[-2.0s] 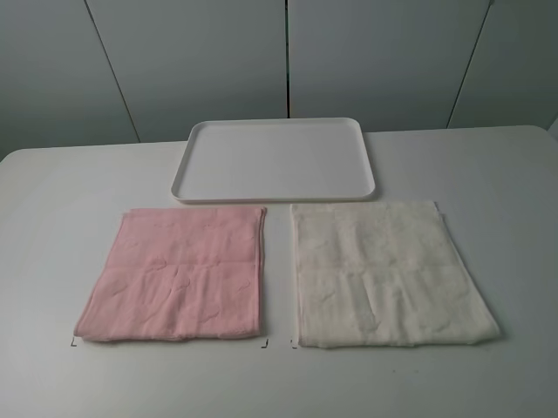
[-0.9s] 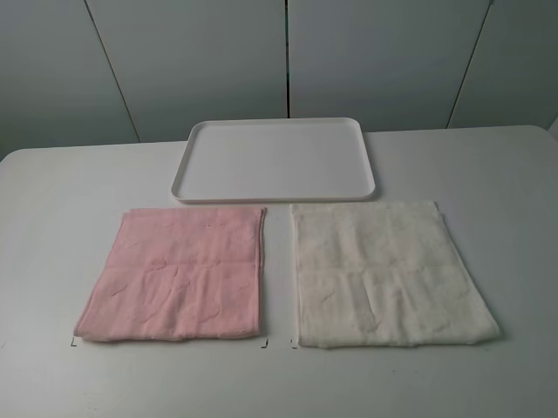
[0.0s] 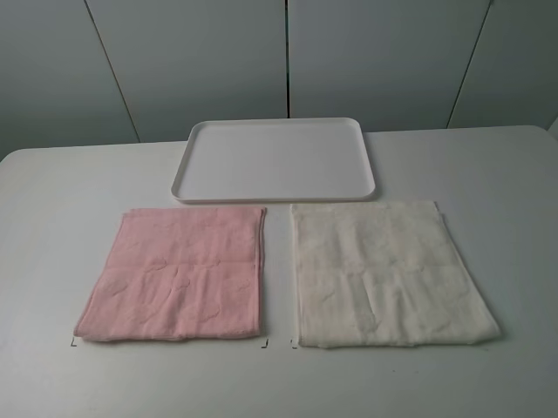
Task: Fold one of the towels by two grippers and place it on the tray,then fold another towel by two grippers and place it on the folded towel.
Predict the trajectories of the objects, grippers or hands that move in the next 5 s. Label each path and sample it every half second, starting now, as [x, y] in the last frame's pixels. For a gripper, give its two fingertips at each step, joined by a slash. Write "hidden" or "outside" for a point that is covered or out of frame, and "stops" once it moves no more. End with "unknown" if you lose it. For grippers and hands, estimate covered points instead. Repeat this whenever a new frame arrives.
left gripper: outside outside outside outside [49, 160]/[35, 134] [180, 225]/[165, 178] [235, 281]/[224, 230] [271, 335]/[264, 284] [298, 384]/[296, 329] [305, 393]/[303, 338] [306, 394]/[303, 339]
right gripper: outside outside outside outside [515, 196]/[549, 143] [509, 241]/[532, 174] [512, 250]/[533, 180] [518, 251]/[539, 180] [525, 263]/[542, 190] [533, 294]/[538, 216] [530, 305]/[531, 228]

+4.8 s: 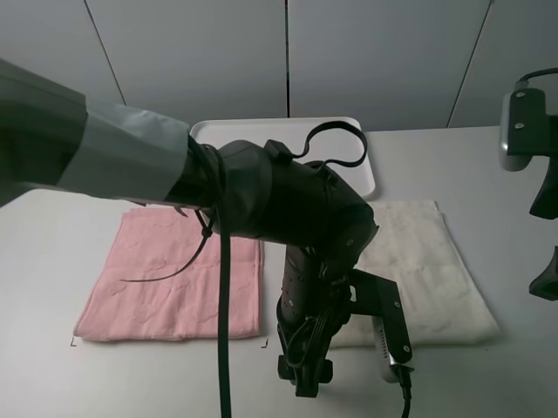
left gripper: [306, 394]/[303, 339] [306, 394]/[303, 339] [306, 394]/[303, 339] [306, 394]/[303, 339] [307, 394]/[304, 338] [307, 393]/[304, 338] [307, 393]/[304, 338] [307, 385]/[305, 338] [309, 368]/[306, 337] [310, 351]/[307, 336] [311, 345]/[308, 337]
right gripper: [532, 293]/[532, 213] [526, 331]/[529, 259] [521, 370]/[527, 304] [519, 383]/[520, 320] [516, 388]/[516, 328] [509, 387]/[510, 331] [493, 364]/[493, 329] [479, 338]/[479, 329] [478, 335]/[477, 326] stops

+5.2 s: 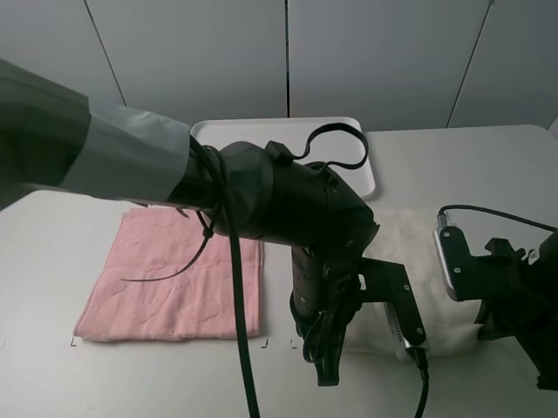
cream towel: [389, 283] [389, 266] [383, 244] [383, 232] [385, 229] [384, 228] [384, 232] stops
left gripper: [312, 345]/[309, 337] [311, 306]/[308, 300] [308, 260]/[305, 256] [310, 233]/[305, 228] [314, 228]/[308, 224] [300, 222]/[306, 223] [268, 216]/[305, 227] [255, 218]/[304, 228] [251, 223]/[302, 229] [252, 232]/[302, 238] [252, 230]/[301, 236]
right gripper: [479, 337]/[476, 327] [463, 308]/[463, 298] [451, 248]/[451, 241] [447, 214]/[448, 208] [439, 205]/[441, 199] [444, 201]/[430, 198] [468, 198]/[419, 202] [478, 208]/[417, 212] [481, 223]/[420, 225] [484, 225]/[422, 227] [486, 226]/[425, 229]

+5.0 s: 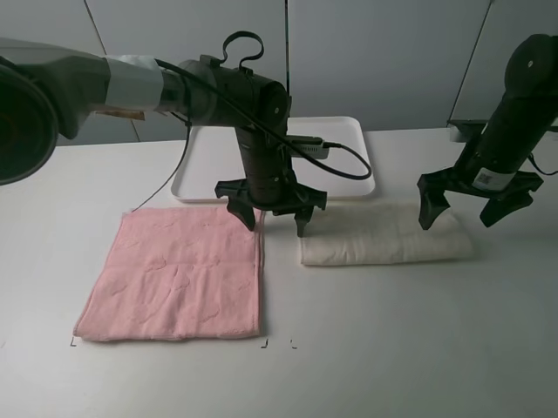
right gripper: [487, 226]/[425, 229] [486, 225]/[424, 228] [486, 224]/[424, 227] [486, 223]/[424, 226] [489, 227]/[428, 227] [487, 230]/[427, 229] [481, 227]/[422, 229] [481, 223]/[423, 227] [484, 221]/[426, 226] [478, 227]/[426, 229] [460, 227]/[428, 230]

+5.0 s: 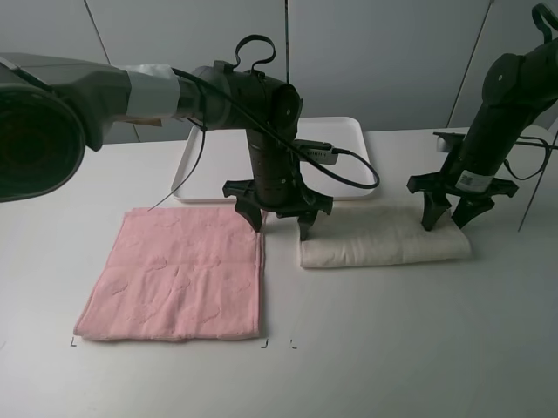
cream towel: [384, 233] [382, 234] [382, 233] [366, 229] [346, 228] [341, 231] [336, 233] [335, 233] [322, 232] [316, 231] [316, 231]
left gripper: [258, 231]/[303, 240] [258, 231]/[303, 240] [258, 231]/[303, 240] [258, 231]/[303, 241] [258, 231]/[302, 241] [256, 231]/[300, 242] [253, 229]/[297, 239] [248, 210]/[293, 215] [240, 199]/[284, 201] [230, 195]/[273, 197] [225, 195]/[268, 197]
right gripper: [459, 227]/[428, 230] [444, 219]/[432, 227] [441, 210]/[432, 217] [404, 198]/[396, 199] [363, 189]/[357, 184] [351, 203]/[345, 197] [341, 214]/[336, 208] [342, 214]/[336, 207] [326, 214]/[317, 204] [332, 218]/[305, 193] [357, 196]/[332, 166]

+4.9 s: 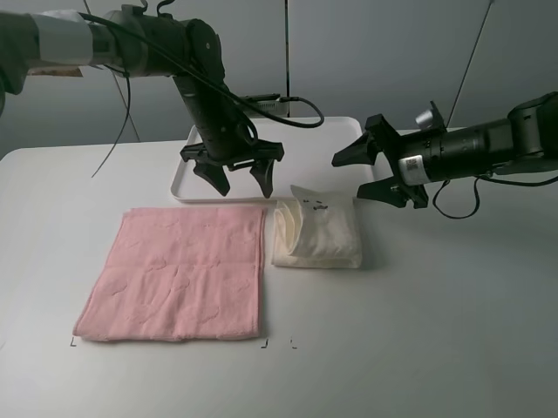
cream towel: [316, 231] [314, 230] [311, 228] [308, 227] [313, 170] [285, 131] [270, 133] [265, 147] [264, 154] [268, 155] [269, 155]
left gripper: [225, 195]/[268, 197] [225, 196]/[267, 199] [225, 196]/[266, 200] [225, 197]/[265, 202] [216, 181]/[258, 188] [215, 171]/[258, 177] [217, 168]/[260, 174] [218, 168]/[261, 174] [214, 163]/[256, 171] [203, 156]/[245, 166] [159, 169]/[183, 169]
right gripper: [357, 194]/[332, 163] [352, 203]/[333, 181] [347, 213]/[333, 199] [341, 222]/[334, 217] [336, 156]/[329, 152] [300, 108]/[294, 103] [285, 111]/[280, 107] [284, 131]/[278, 128] [295, 132]/[279, 131] [321, 113]/[284, 116] [342, 106]/[294, 112]

